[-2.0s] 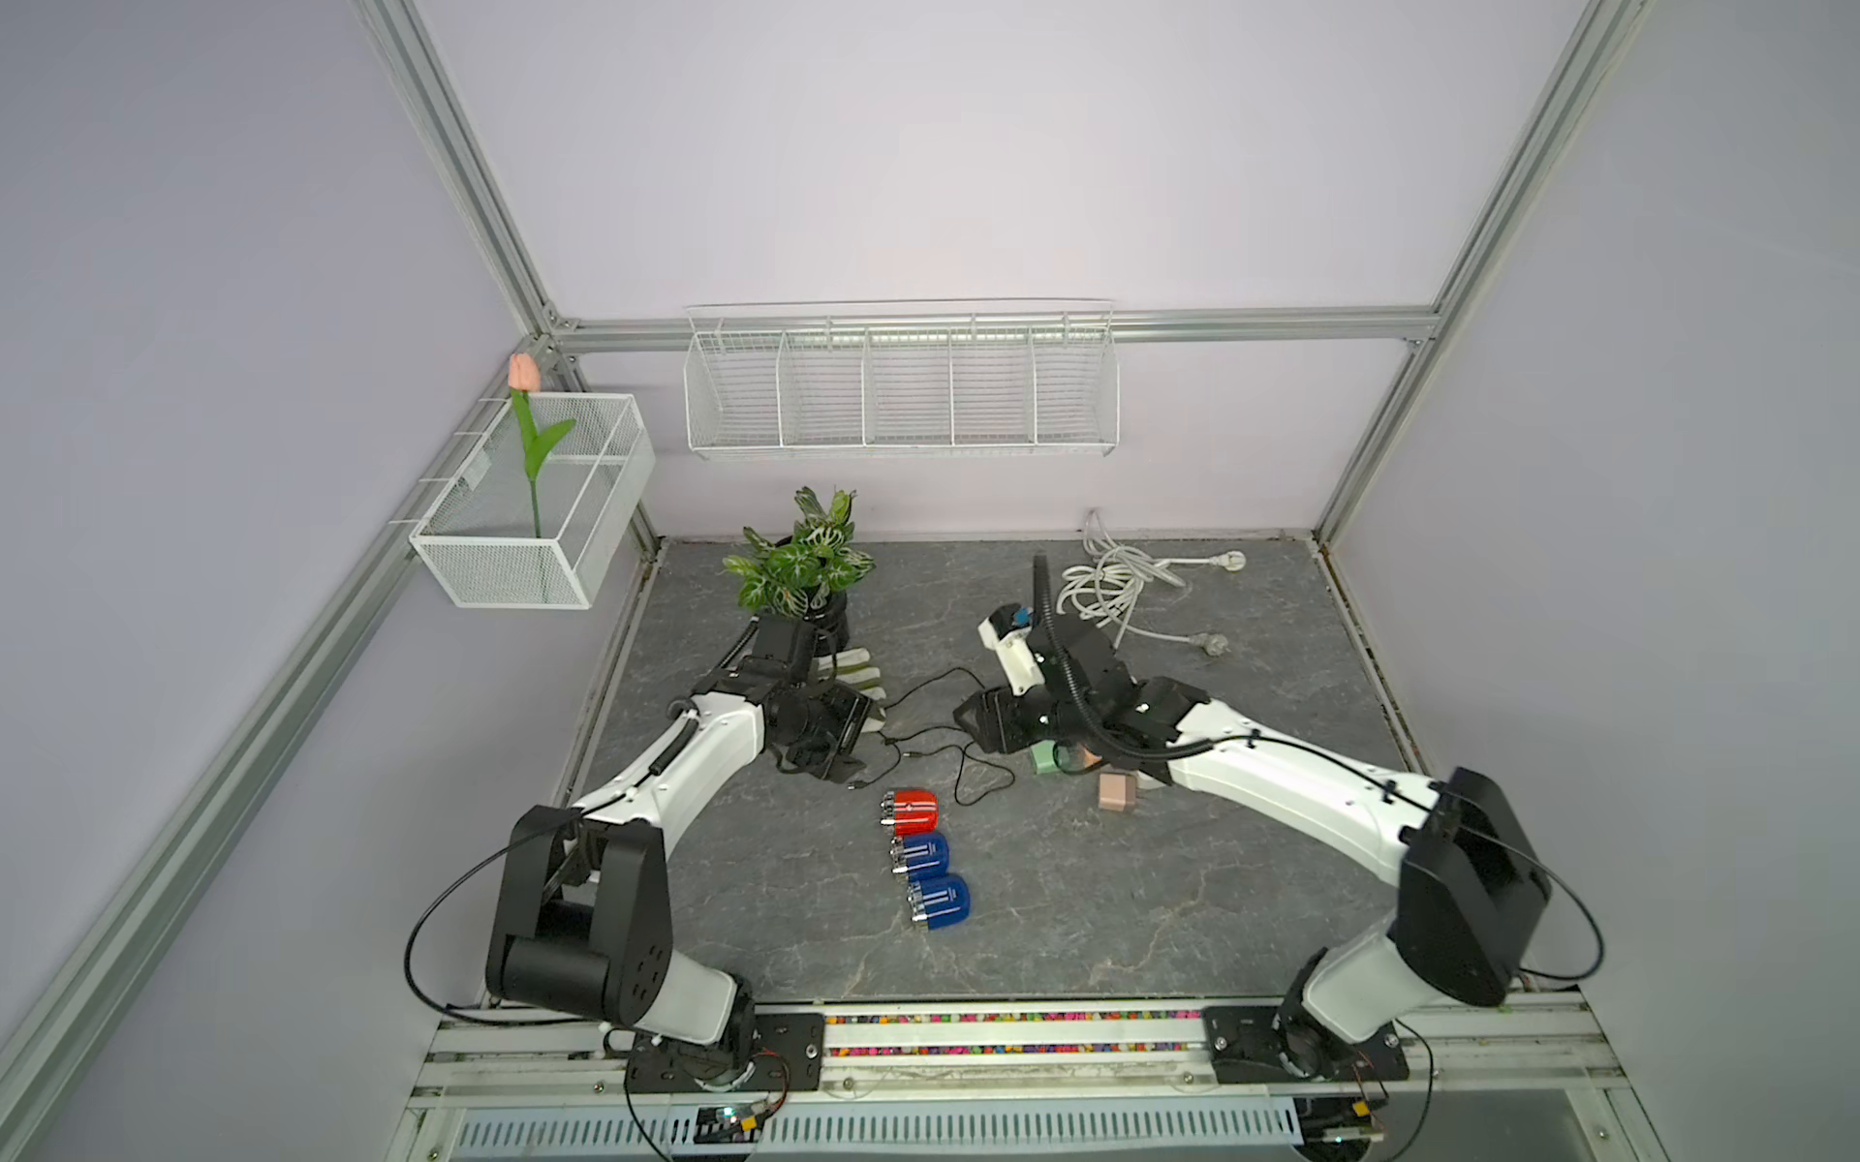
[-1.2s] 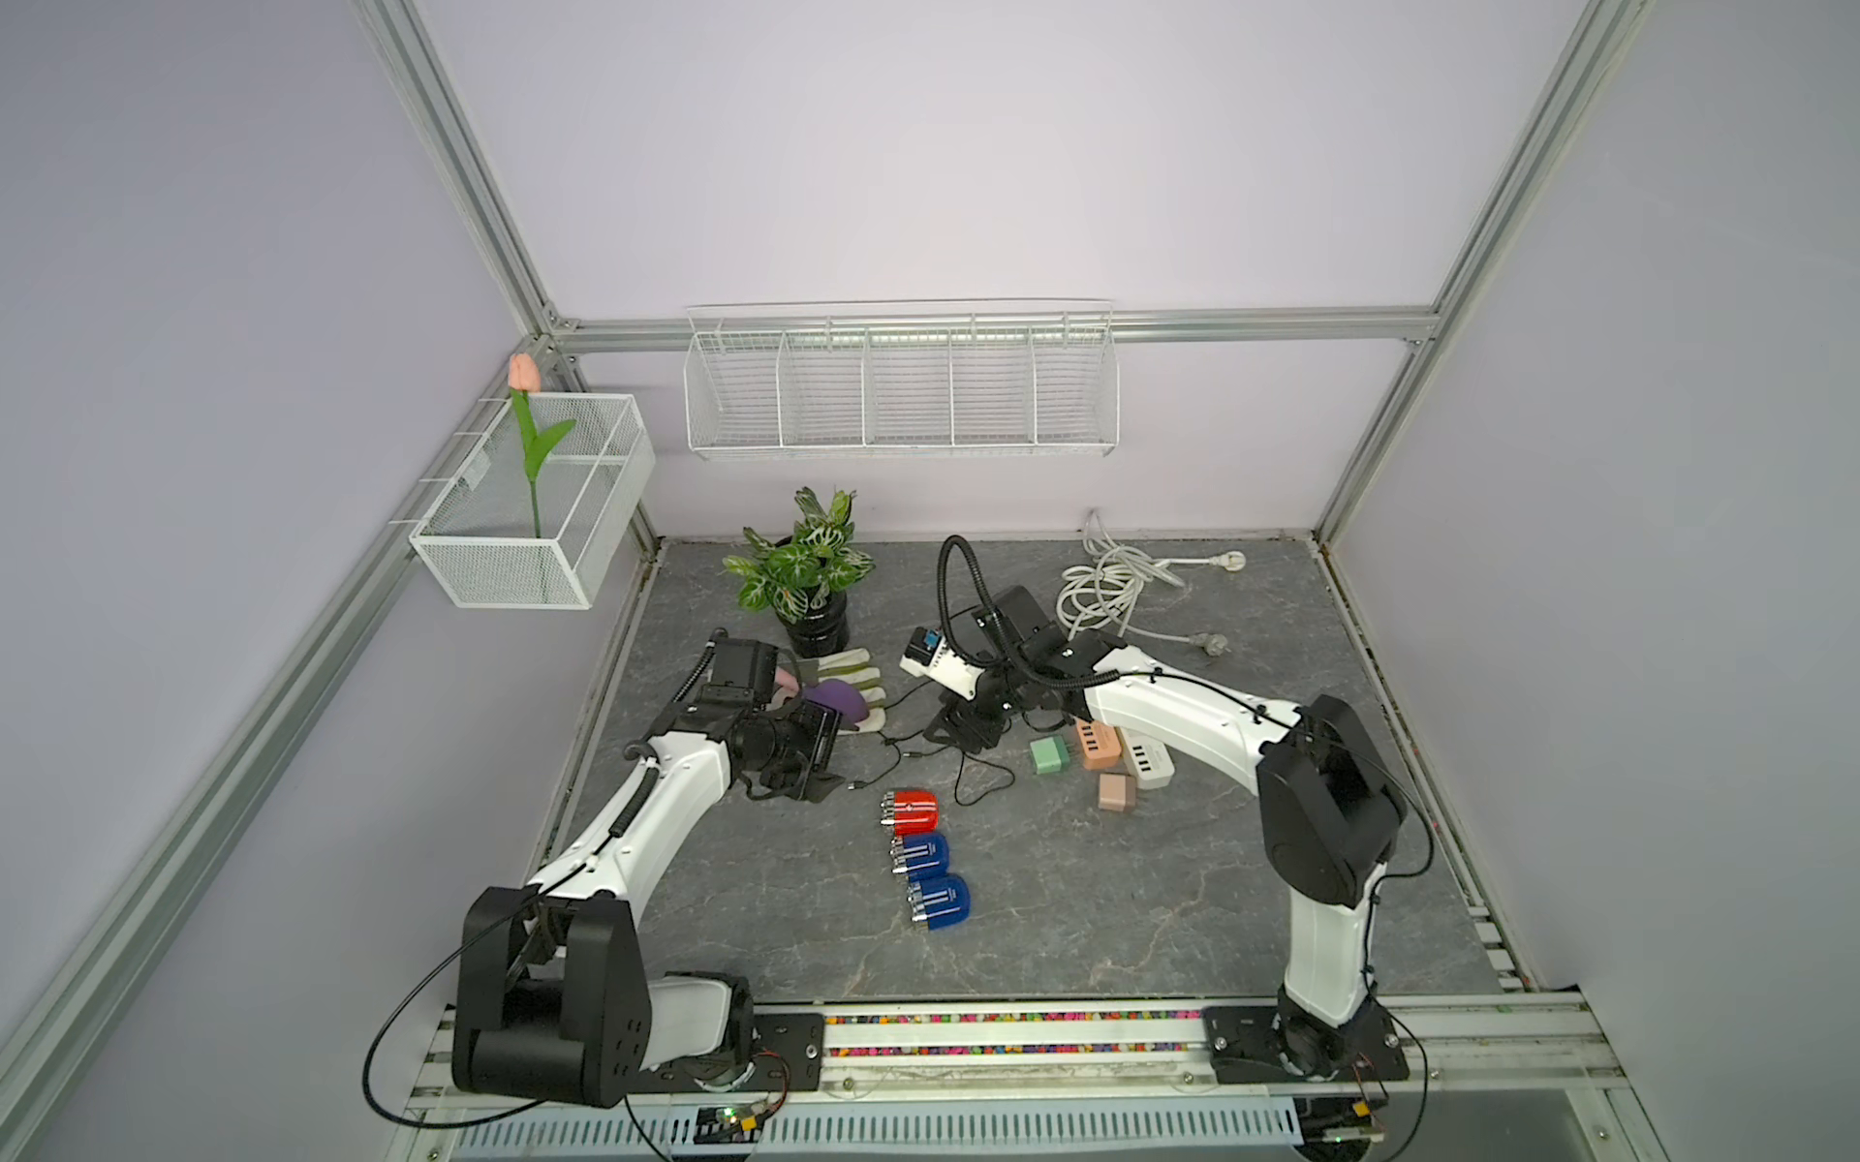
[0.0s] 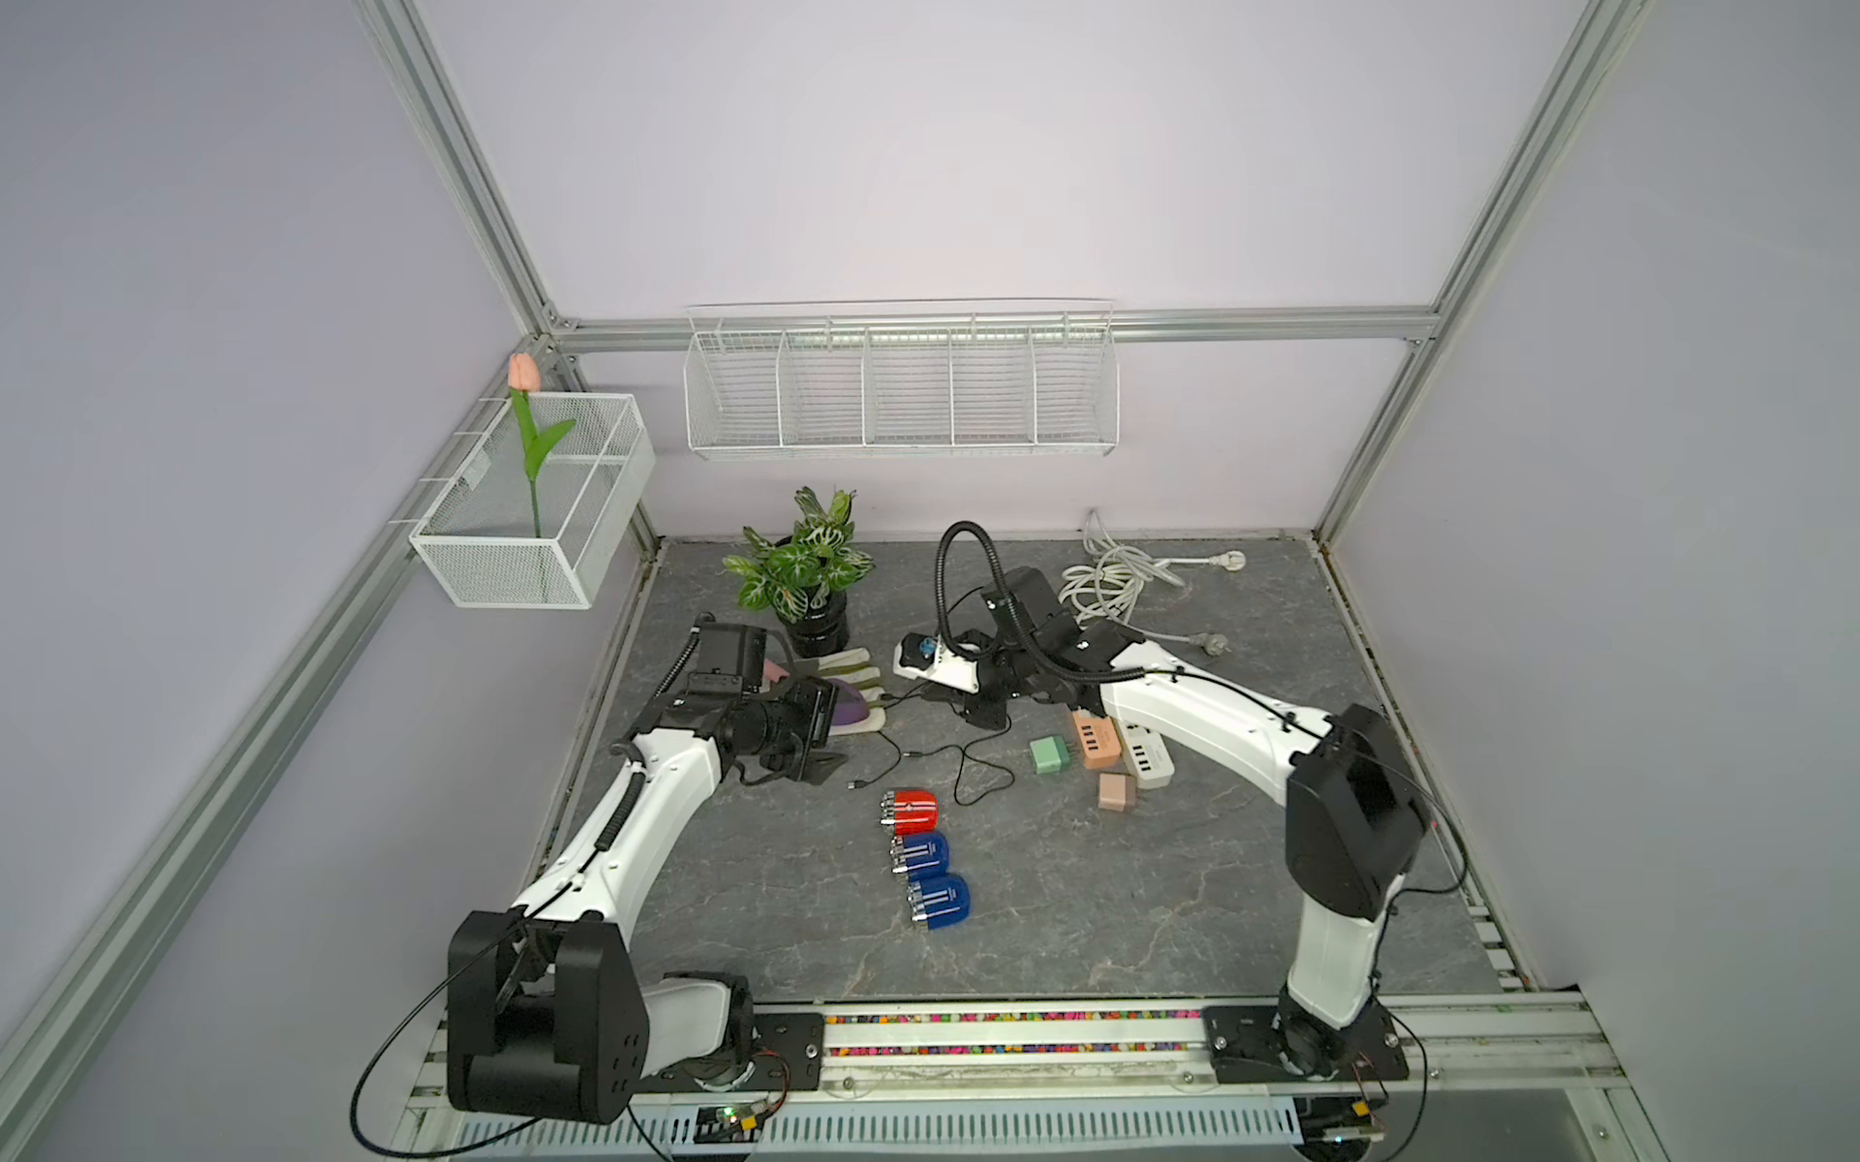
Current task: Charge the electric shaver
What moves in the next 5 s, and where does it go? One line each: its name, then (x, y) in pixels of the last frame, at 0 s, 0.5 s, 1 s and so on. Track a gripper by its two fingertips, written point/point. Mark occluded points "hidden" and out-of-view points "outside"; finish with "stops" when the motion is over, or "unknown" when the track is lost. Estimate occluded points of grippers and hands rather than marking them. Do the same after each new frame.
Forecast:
robot's left gripper: (846, 755)/(857, 701) (897, 715)/(902, 660) (909, 695)/(912, 663) (913, 676)/(915, 662) (918, 666)/(918, 665) (910, 637)/(910, 636) (912, 619)/(912, 619) (914, 618)/(914, 618) (914, 621)/(914, 620) (890, 788)/(898, 734) (901, 833)/(906, 775)
robot's right gripper: (926, 696)/(926, 693) (953, 704)/(953, 701) (957, 695)/(957, 692) (963, 684)/(964, 682) (965, 678)/(969, 670) (949, 640)/(972, 635) (921, 612)/(929, 638) (917, 613)/(918, 627) (918, 625)/(918, 628) (958, 688)/(959, 690) (968, 701)/(970, 702)

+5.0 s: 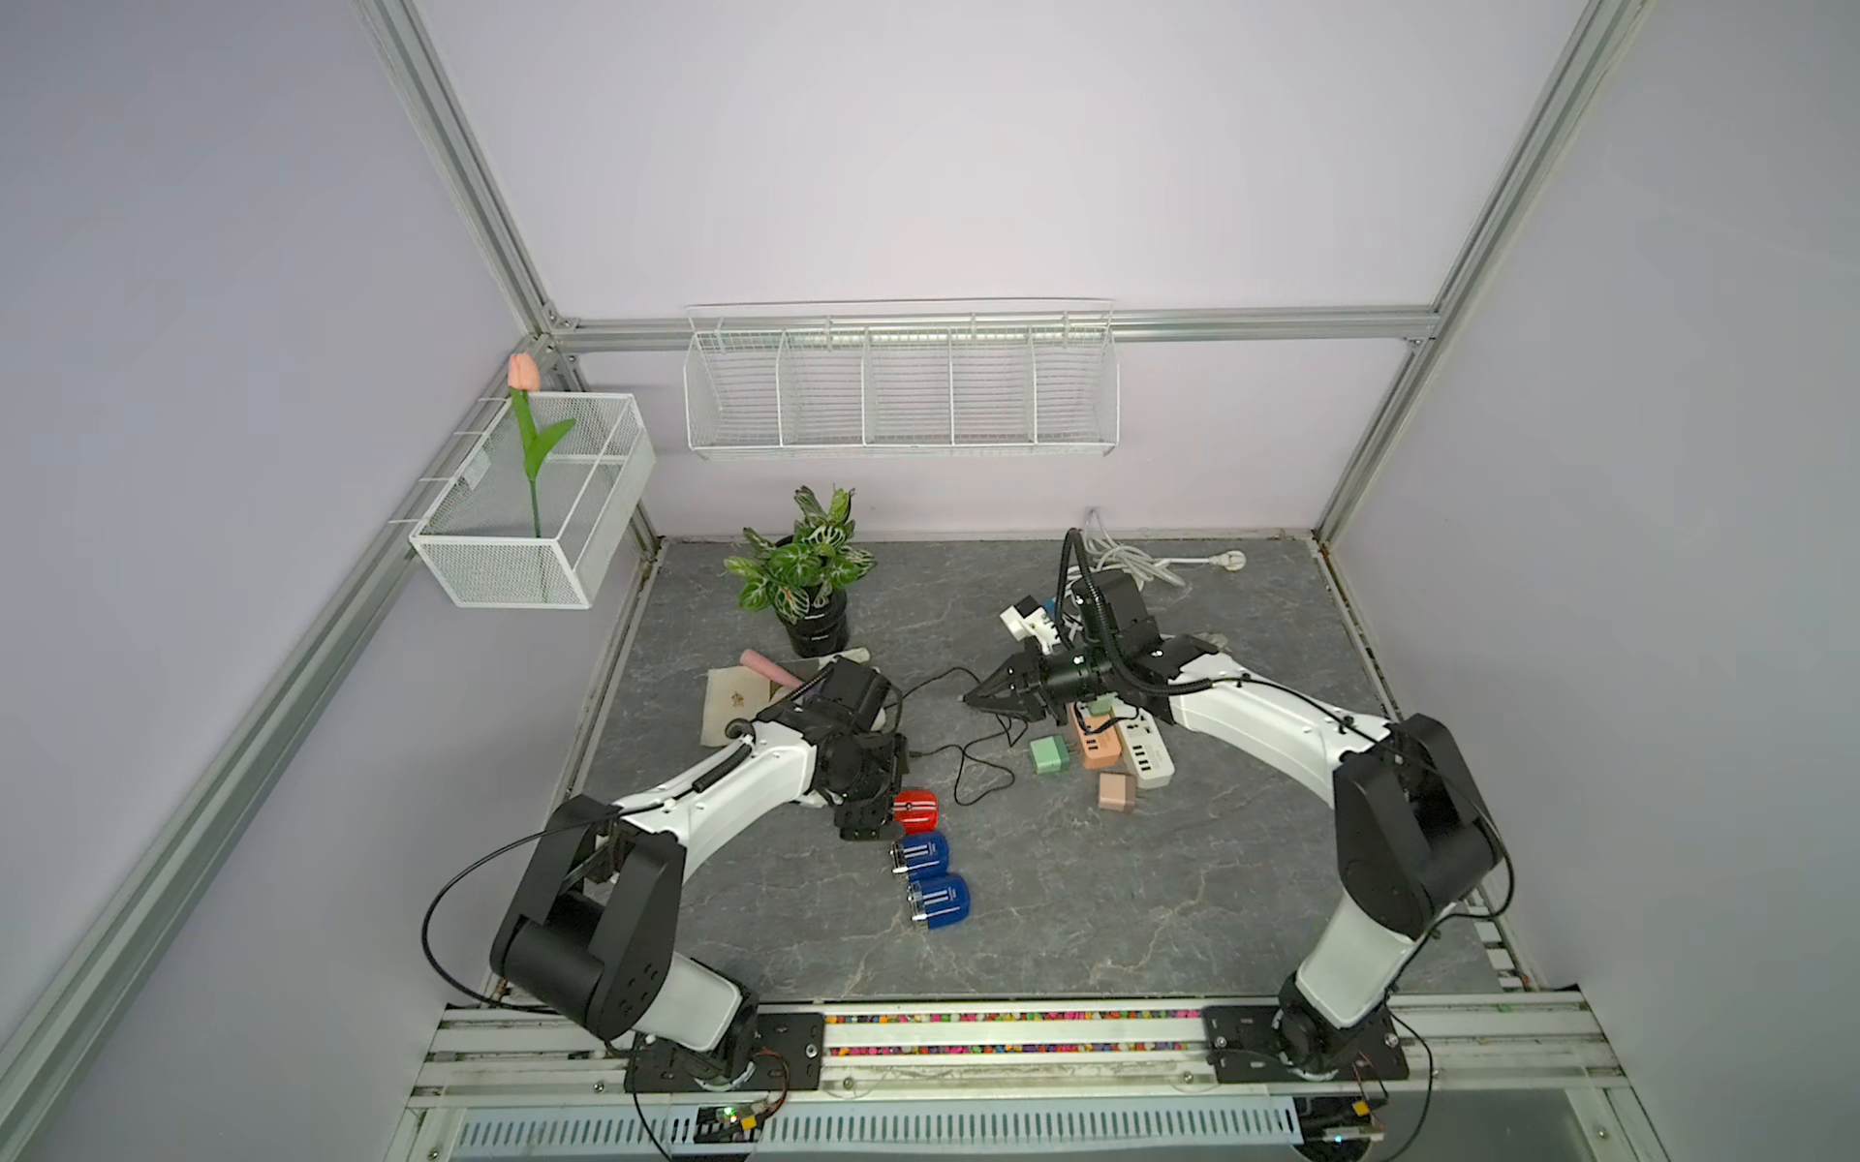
red electric shaver: (910, 810) (913, 810) (913, 810) (918, 798) (915, 764) (913, 735) stops
robot's left gripper: (901, 833)/(906, 775) (903, 836)/(909, 782) (898, 841)/(906, 792) (906, 831)/(913, 792) (901, 787)/(911, 746) (902, 758)/(913, 717) stops
robot's right gripper: (968, 701)/(970, 702) (974, 700)/(976, 702) (975, 702)/(976, 704) (975, 704)/(977, 706) (977, 724)/(978, 726) (952, 752)/(953, 753) stops

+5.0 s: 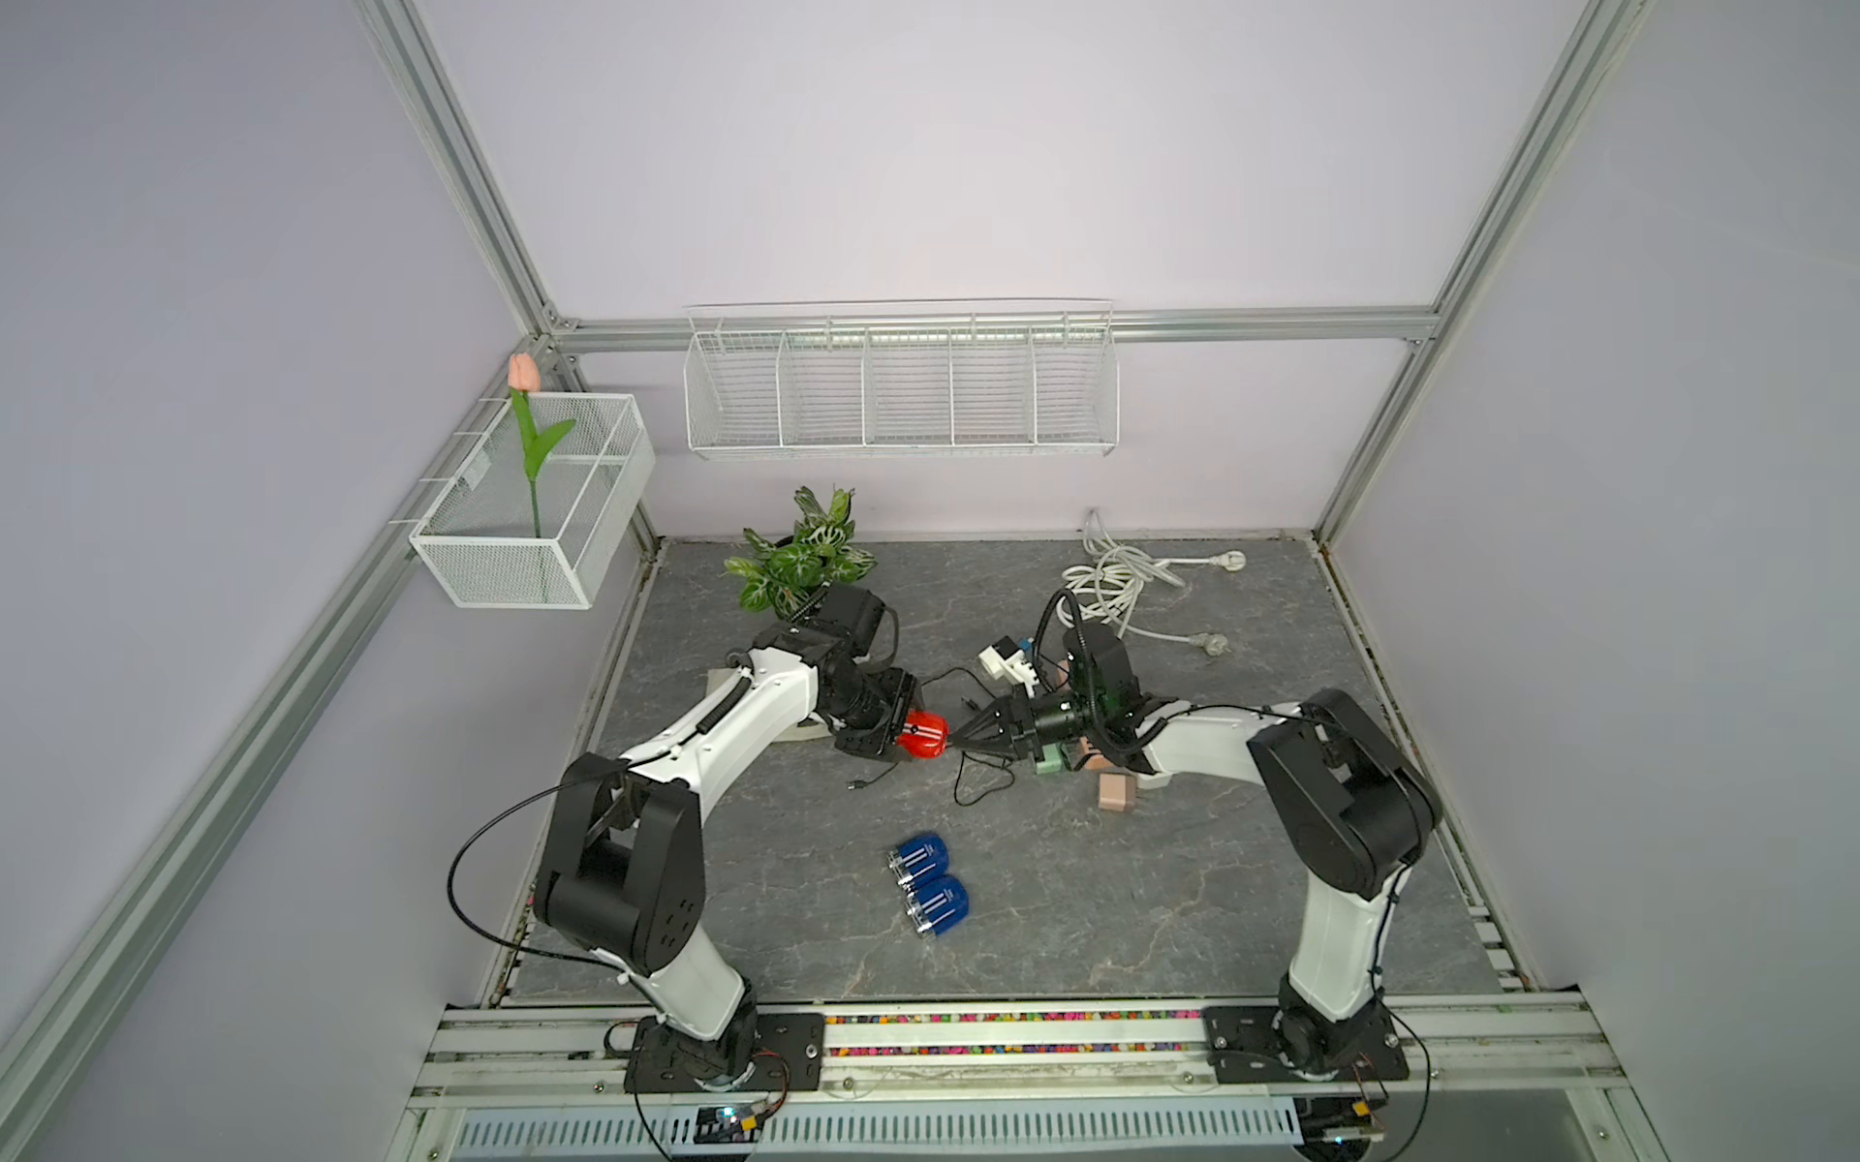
red electric shaver: (921, 732) (921, 735) (908, 753) (894, 770) (883, 788) (879, 804) stops
black charging cable: (915, 703) (915, 703) (915, 703) (915, 703) (915, 703) (915, 703) (915, 703) (916, 702) (924, 695) (930, 679) (932, 630)
robot's left gripper: (912, 757)/(923, 716) (916, 758)/(927, 716) (919, 761)/(929, 720) (908, 791)/(912, 747) (874, 813)/(875, 771) (865, 831)/(868, 789) (859, 820)/(865, 764) (920, 728)/(917, 683) (927, 690)/(926, 682) (931, 649)/(931, 649) (946, 596)/(946, 596)
robot's right gripper: (951, 741)/(952, 742) (951, 742)/(952, 743) (951, 744)/(952, 745) (964, 693)/(980, 706) (992, 687)/(1016, 698) (997, 688)/(1023, 699) (992, 686)/(1019, 696) (1009, 657)/(1035, 667) (1022, 669)/(1048, 680) (1033, 653)/(1058, 667) (1029, 611)/(1052, 638)

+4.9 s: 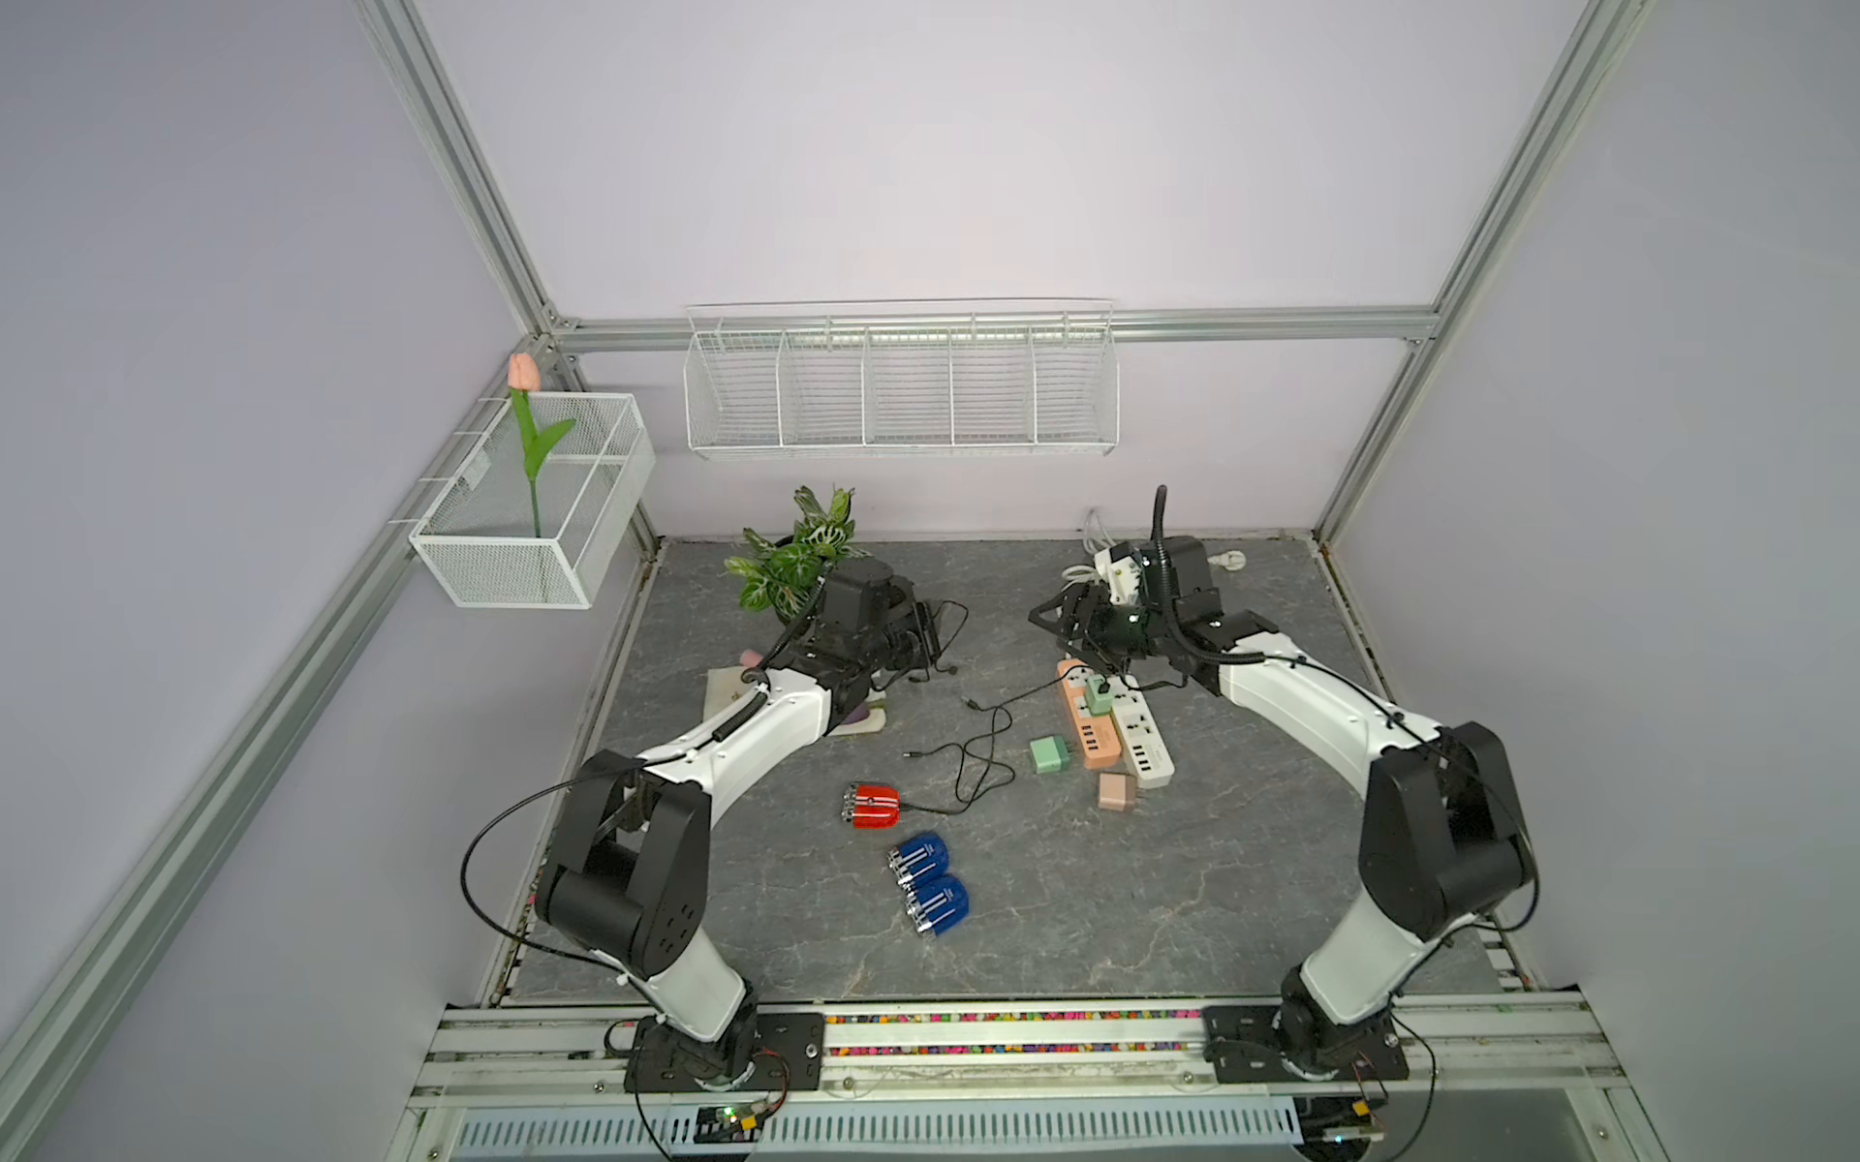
black charging cable: (930, 642) (942, 581) (953, 561) (947, 559) (942, 564) (944, 596) (957, 626) (968, 651) (966, 641) (946, 634) (945, 636)
robot's left gripper: (941, 604)/(941, 603) (948, 548)/(948, 547) (951, 525)/(951, 525) (944, 519)/(943, 518) (942, 527)/(942, 526) (927, 609)/(913, 549) (1001, 651)/(1007, 601) (1015, 618)/(1016, 613) (1017, 611)/(1017, 610) (992, 592)/(992, 592) (995, 589)/(995, 588)
robot's right gripper: (1030, 616)/(1057, 640) (1031, 599)/(1038, 641) (999, 585)/(991, 631) (990, 568)/(978, 606) (980, 578)/(977, 586) (1015, 575)/(1012, 583) (1017, 597)/(1016, 606) (1021, 611)/(1021, 621) (1023, 582)/(1022, 625) (1027, 564)/(1016, 604) (1024, 565)/(1019, 577)

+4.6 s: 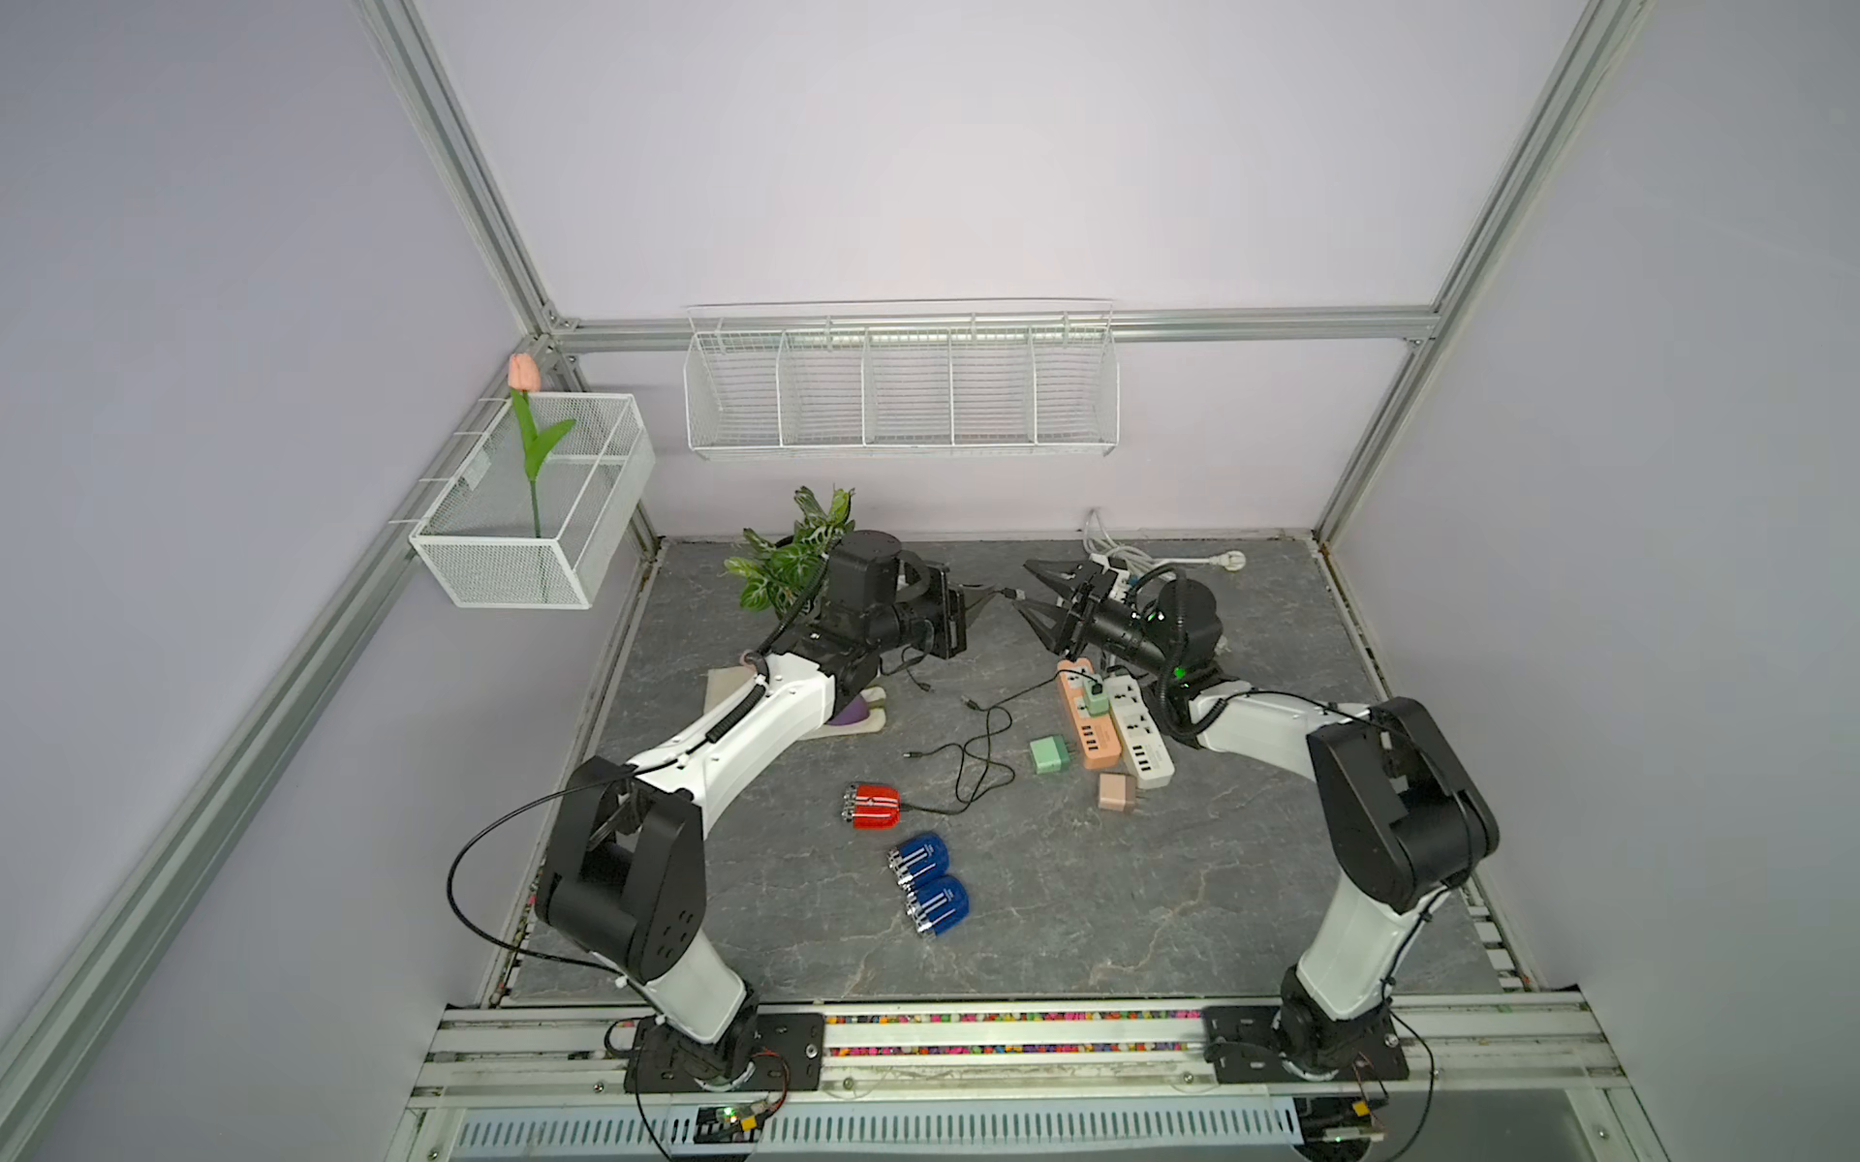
black charging cable: (942, 633) (946, 637) (951, 641) (956, 645) (959, 647) (957, 651) (949, 668) (941, 676) (932, 682) stops
robot's left gripper: (993, 591)/(993, 590) (995, 589)/(995, 588) (995, 601)/(995, 582) (997, 618)/(1000, 595) (1005, 609)/(1006, 601) (1007, 607)/(1007, 603) (971, 638)/(971, 635) (959, 666)/(960, 663) (941, 657)/(942, 653) stops
robot's right gripper: (1026, 562)/(1015, 597) (1023, 568)/(1020, 576) (1019, 585)/(1018, 588) (1013, 594)/(1012, 597) (1009, 598)/(1009, 601) (1012, 595)/(1011, 603) (1056, 656)/(1065, 690) (1052, 723)/(1065, 769) (1045, 725)/(1058, 778) (1052, 739)/(1062, 783) (1055, 752)/(1064, 791)

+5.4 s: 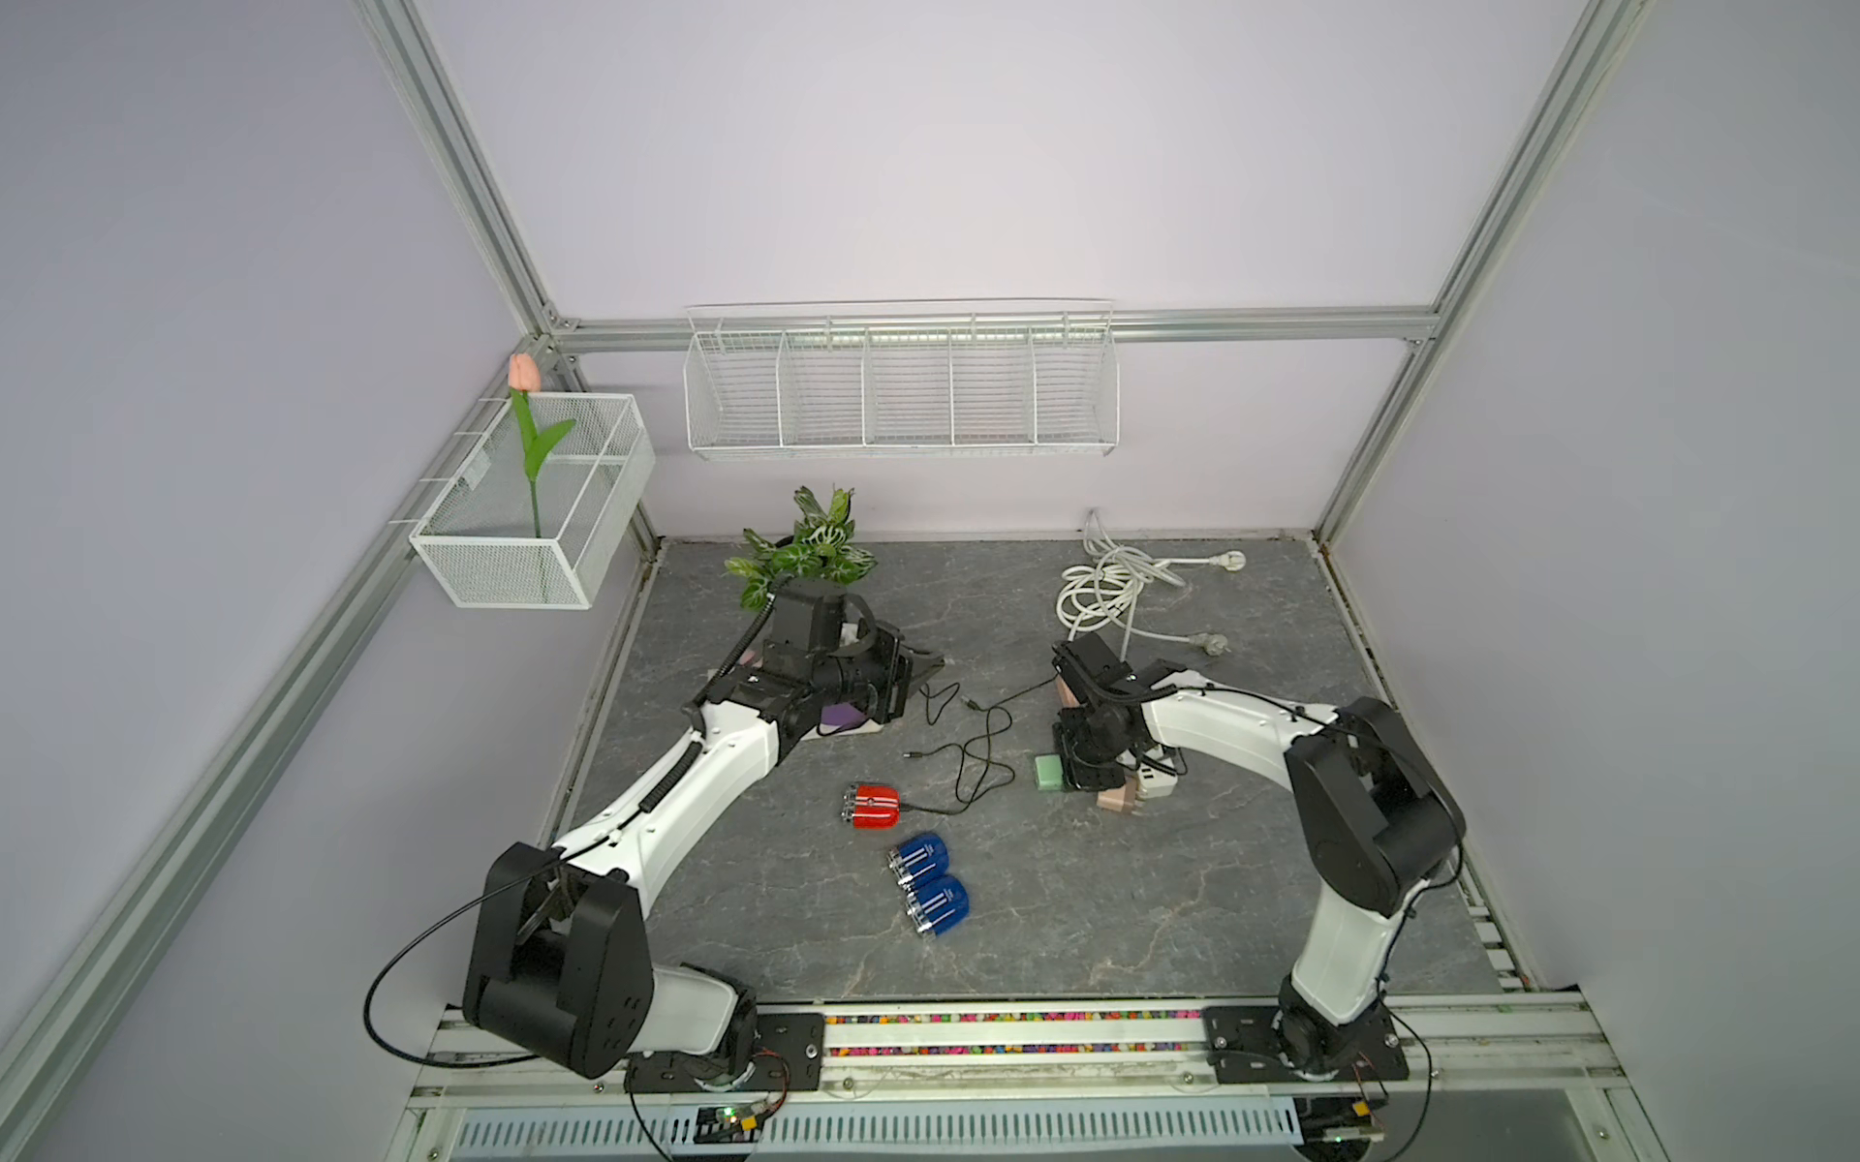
green charger adapter: (1049, 773) (1046, 694) (1008, 622) (1006, 616) (1003, 613) (1003, 613) (1003, 613) (1000, 618) (1002, 609) stops
robot's left gripper: (939, 662)/(939, 658) (951, 644)/(952, 641) (976, 626)/(976, 622) (975, 614)/(976, 610) (976, 611)/(977, 607) (976, 612)/(976, 608) (977, 611)/(978, 608) (980, 612)/(981, 608) (981, 607)/(982, 603) stops
robot's right gripper: (1061, 757)/(1067, 785) (1055, 670)/(1058, 701) (1023, 599)/(1018, 625) (1019, 595)/(1013, 621) stops

